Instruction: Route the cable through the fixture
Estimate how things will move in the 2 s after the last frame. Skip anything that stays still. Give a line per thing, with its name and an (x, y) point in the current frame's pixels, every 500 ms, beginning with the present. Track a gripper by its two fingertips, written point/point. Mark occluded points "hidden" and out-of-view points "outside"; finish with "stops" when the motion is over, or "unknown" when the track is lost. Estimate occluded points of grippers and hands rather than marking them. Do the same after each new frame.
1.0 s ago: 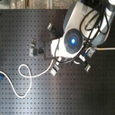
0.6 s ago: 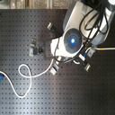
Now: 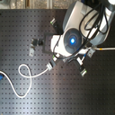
robot's right gripper: (66, 49)/(67, 50) (67, 50)/(68, 50) (68, 51)/(69, 52) (68, 50)/(69, 50) (66, 47)/(67, 47)

